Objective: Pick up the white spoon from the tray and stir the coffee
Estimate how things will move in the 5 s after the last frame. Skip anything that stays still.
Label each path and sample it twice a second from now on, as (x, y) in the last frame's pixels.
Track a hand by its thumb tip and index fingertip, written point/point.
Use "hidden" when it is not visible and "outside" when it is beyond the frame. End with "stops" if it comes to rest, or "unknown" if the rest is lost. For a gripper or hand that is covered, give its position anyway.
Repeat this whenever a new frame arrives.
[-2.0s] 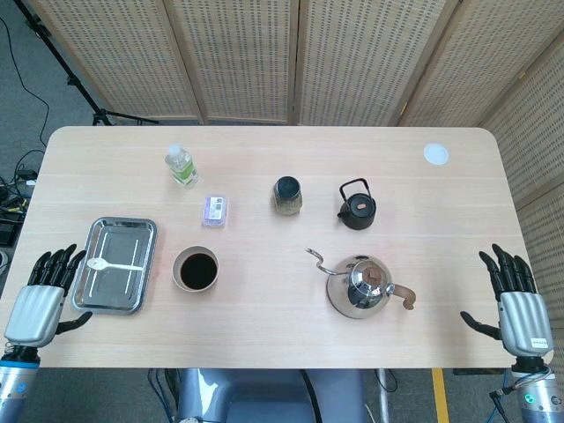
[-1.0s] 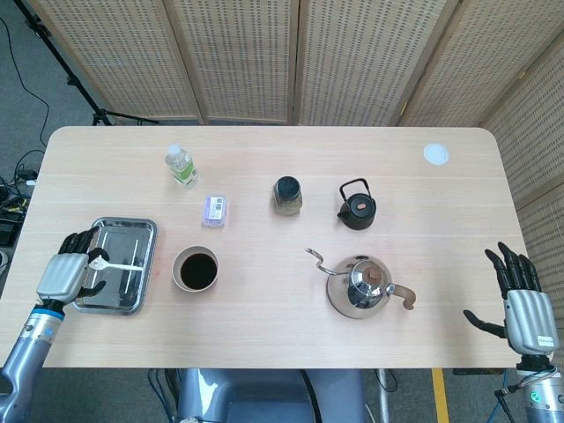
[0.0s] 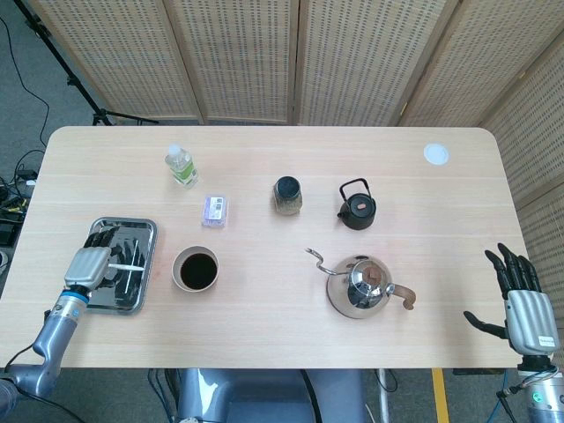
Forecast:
white plastic spoon: (115, 265) (115, 265) (115, 265) (115, 265) (115, 265) (115, 263) (117, 256) (141, 260) (178, 271) (202, 274) (210, 275)
left robot hand: (119, 275)/(121, 256) (125, 276)/(127, 256) (128, 278)/(130, 258) (128, 278)/(130, 259) (130, 276)/(131, 263) (127, 276)/(130, 261) (133, 263)/(135, 256) (151, 270)/(153, 264) (183, 281)/(185, 274) (207, 282)/(209, 275) (216, 282)/(217, 275)

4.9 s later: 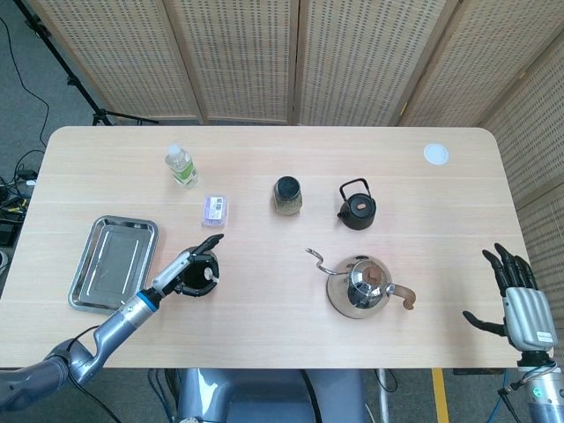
robot's left hand: (215, 258) (217, 255) (218, 250) (210, 247) (213, 257) (219, 252) (210, 249) (218, 262) (224, 251) (209, 249) (210, 261)

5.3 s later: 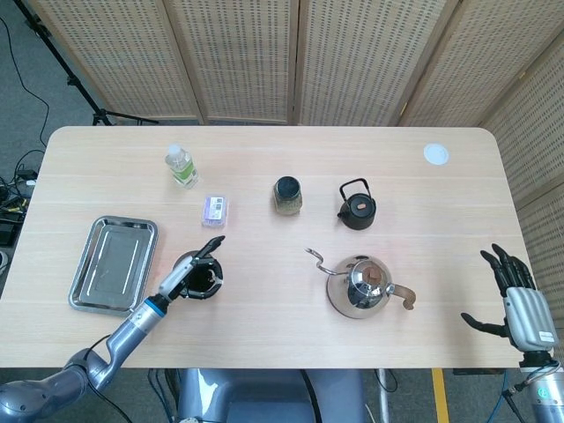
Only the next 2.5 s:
left robot hand: (219, 285)/(221, 278) (215, 275)/(217, 268) (213, 280)/(215, 272) (215, 280)/(217, 272) (216, 281)/(221, 263) (213, 283)/(220, 250)

